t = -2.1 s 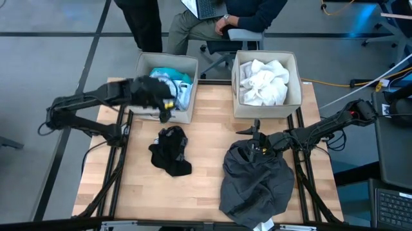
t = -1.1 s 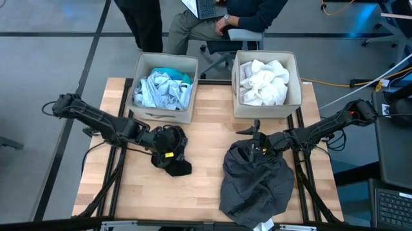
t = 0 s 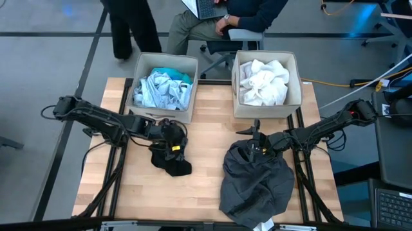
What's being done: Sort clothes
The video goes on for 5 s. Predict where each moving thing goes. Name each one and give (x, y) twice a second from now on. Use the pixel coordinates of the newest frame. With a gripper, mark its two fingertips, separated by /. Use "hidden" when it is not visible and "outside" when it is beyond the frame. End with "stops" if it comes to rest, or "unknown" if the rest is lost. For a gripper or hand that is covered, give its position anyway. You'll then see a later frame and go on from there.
black socks: (171, 151) (171, 151) (171, 151) (178, 154) (184, 157) (194, 151) (202, 151) (203, 150) (202, 150) (202, 145) (208, 131)
robot's left gripper: (179, 138)/(181, 145) (178, 146)/(180, 153) (170, 145)/(171, 152) (178, 153)/(178, 159) (184, 157)/(184, 158) (194, 151)/(194, 151) (201, 148)/(201, 149) (204, 149)/(204, 150) (204, 149)/(204, 150) (196, 139)/(196, 148) (187, 131)/(186, 139)
robot's right gripper: (234, 144)/(236, 134) (234, 144)/(236, 134) (234, 144)/(236, 134) (234, 144)/(236, 134) (234, 144)/(236, 134) (231, 150)/(231, 139) (210, 156)/(210, 145) (201, 154)/(200, 144) (200, 150)/(200, 148) (202, 145)/(202, 144) (212, 131)/(212, 129)

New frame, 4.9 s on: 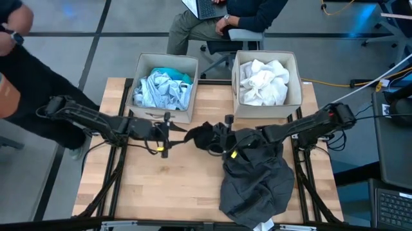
black socks: (205, 137) (220, 107) (248, 79) (260, 70) (263, 74) (266, 77) stops
robot's left gripper: (187, 133)/(187, 142) (186, 121)/(187, 130) (188, 125)/(188, 133) stops
robot's right gripper: (209, 135)/(209, 133) (227, 105)/(227, 103) (256, 66)/(257, 65) (266, 64)/(267, 63) (263, 66)/(272, 61) (260, 81)/(270, 73) (252, 123)/(257, 111) (251, 155)/(254, 142) (245, 166)/(247, 153) (241, 176)/(242, 163) (237, 166)/(238, 154)

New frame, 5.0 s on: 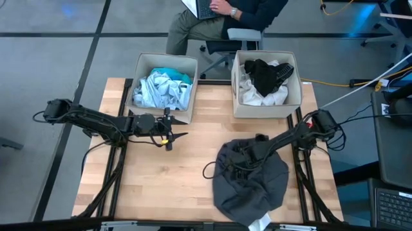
dark gray garment: (250, 180) (243, 171) (243, 169) (228, 148) (212, 115) (195, 99) (178, 88) (165, 81) (166, 84) stops
robot's left gripper: (188, 125)/(188, 133) (188, 125)/(188, 133) (188, 125)/(188, 133) (186, 124)/(187, 132) (172, 109)/(175, 117) (162, 98)/(167, 105) (163, 98)/(167, 106) (163, 100)/(167, 107) (163, 100)/(167, 107) (165, 101)/(169, 109) (171, 85)/(177, 92)
robot's right gripper: (237, 166)/(238, 154) (235, 151)/(236, 150) (233, 148)/(234, 147) (223, 137)/(223, 135) (214, 107)/(214, 105) (207, 47)/(208, 45) (178, 44)/(179, 43) (174, 70)/(174, 69) (178, 81)/(178, 79) (186, 86)/(188, 74) (213, 77)/(217, 65)

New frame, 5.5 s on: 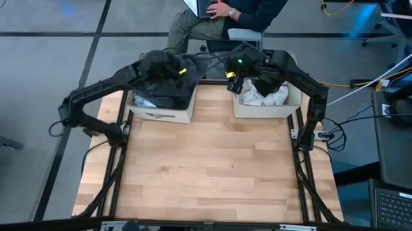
robot's left gripper: (179, 63)/(185, 69) (176, 77)/(181, 82) (177, 90)/(182, 94) (175, 81)/(180, 86) (174, 74)/(178, 81) (175, 114)/(176, 122) (169, 124)/(169, 132) (169, 129)/(168, 137) (167, 128)/(166, 135) (167, 130)/(166, 133) (163, 134)/(163, 134)
robot's right gripper: (229, 75)/(234, 63) (232, 78)/(237, 66) (231, 79)/(236, 68) (231, 79)/(236, 68) (229, 89)/(233, 77) (228, 116)/(230, 102) (236, 129)/(237, 117) (246, 133)/(247, 121) (253, 134)/(254, 124) (256, 133)/(256, 130) (259, 136)/(259, 135)

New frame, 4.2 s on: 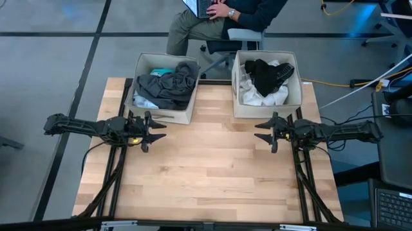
robot's right gripper: (254, 135)/(255, 127) (258, 133)/(258, 133) stops

